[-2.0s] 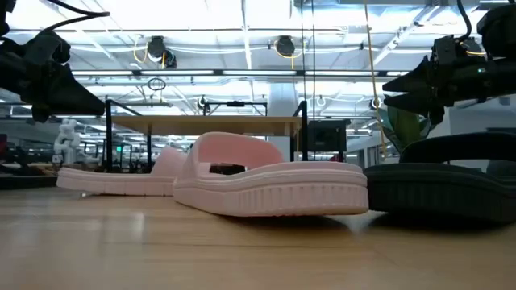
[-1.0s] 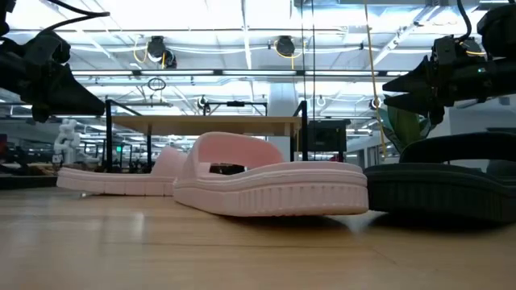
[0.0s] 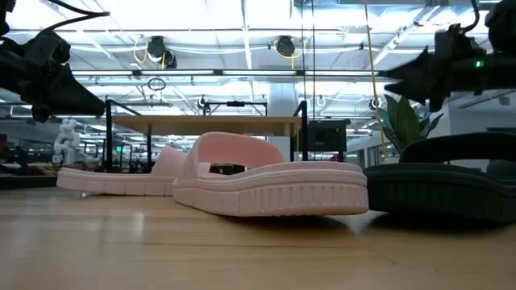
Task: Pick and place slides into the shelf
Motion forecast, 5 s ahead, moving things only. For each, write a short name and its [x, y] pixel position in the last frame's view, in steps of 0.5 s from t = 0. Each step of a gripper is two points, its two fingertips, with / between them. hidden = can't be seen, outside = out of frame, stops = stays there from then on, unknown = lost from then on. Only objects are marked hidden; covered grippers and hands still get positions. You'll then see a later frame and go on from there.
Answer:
robot's left gripper: [105, 111]/[106, 107] [116, 84]/[117, 77] [121, 6]/outside [150, 8]/outside [153, 53]/[151, 50] [161, 110]/[155, 116] [171, 141]/[165, 148] [153, 132]/[145, 138] [164, 129]/[156, 136] [168, 144]/[159, 151] [177, 165]/[169, 172]
robot's right gripper: [382, 74]/[384, 86] outside outside outside outside outside outside outside outside outside outside

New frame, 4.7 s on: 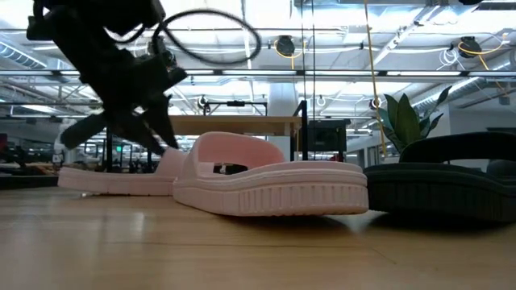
pink slide sandal: [143, 175] [141, 173] [162, 95] [184, 18] [182, 20] [180, 23] [177, 41] [160, 71] [158, 83] [162, 95] [159, 103]
robot's left gripper: [175, 150]/[166, 157] [177, 163]/[172, 168] [174, 111]/[173, 111] outside outside outside [192, 29]/[192, 29] [163, 74]/[163, 74] [174, 72]/[174, 72] [173, 90]/[173, 90] [174, 94]/[174, 94]

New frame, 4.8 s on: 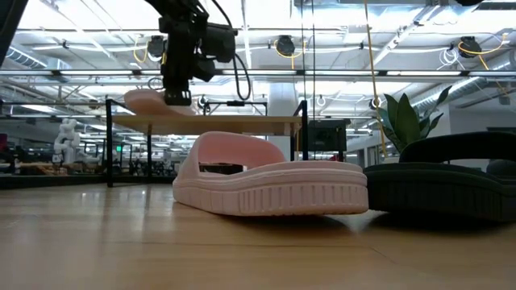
pink slide sandal: [160, 103] [156, 102] [152, 102] [145, 106] [144, 107] [144, 107] [148, 107] [151, 106] [152, 106] stops
wooden shelf with black frame: [207, 137] [207, 137] [207, 137] [205, 137] [205, 137] [206, 137] [208, 137] [211, 137] [212, 137] [214, 137] [218, 137]
robot's left gripper: [174, 94]/[174, 94] [170, 94]/[170, 94] [168, 96]/[168, 96] [161, 103]/[161, 103] [161, 108]/[161, 109] [162, 109]/[162, 116] [167, 103]/[169, 113] [169, 103]/[171, 114] [169, 103]/[172, 116] [169, 100]/[173, 117] [169, 99]/[173, 115]

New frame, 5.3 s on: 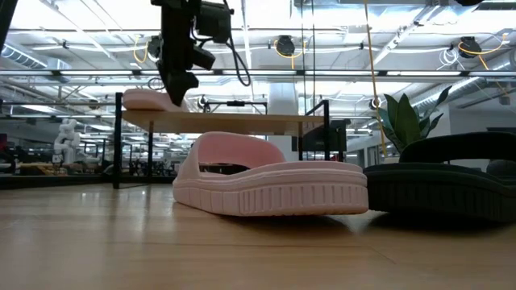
robot's left gripper: [172, 95]/[177, 108] [171, 91]/[177, 104] [184, 53]/[192, 59] [189, 32]/[190, 25] [135, 3]/outside outside outside outside outside outside outside
robot's right gripper: outside outside outside outside outside outside outside [282, 98]/[268, 104] [265, 122]/[260, 121] [265, 126]/[262, 125] [273, 143]/[270, 140]

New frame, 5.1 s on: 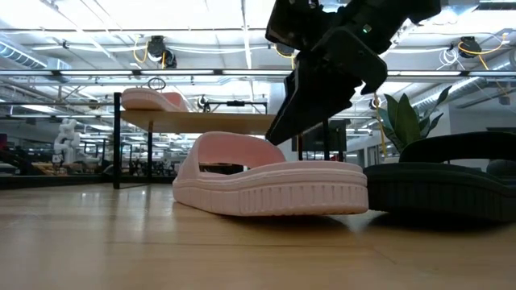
pink slide sandal: [266, 177] [266, 177] [263, 174] [266, 148] [247, 62] [227, 20] [223, 39] [216, 63] [215, 61] [212, 64] [207, 82]
robot's right gripper: [271, 142]/[268, 140] [255, 155]/[258, 149] [256, 153]/[258, 150] [261, 152]/[261, 152] [245, 25]/[245, 25] [240, 11]/[240, 11] [242, 28]/[242, 28] [232, 56]/[232, 56] [234, 45]/[234, 45] [224, 48]/[225, 48] [223, 69]/[224, 69]

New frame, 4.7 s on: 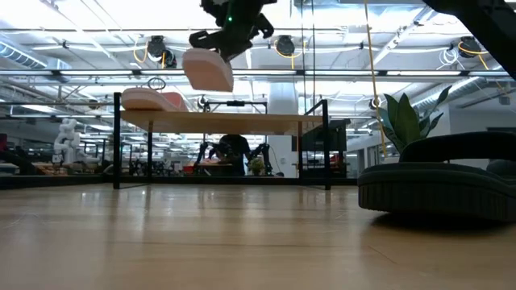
pink slide sandal: [208, 70] [206, 89] [202, 94] [204, 97] [197, 99] stops
robot's right gripper: [226, 58]/[226, 58] [223, 77]/[223, 77] [221, 84]/[221, 84] [225, 88]/[225, 88] [215, 103]/[215, 103] [207, 103]/[208, 103] [202, 106]/[208, 105] [198, 106]/[211, 103] [194, 92]/[207, 91] [191, 89]/[205, 88] [180, 57]/[194, 59]

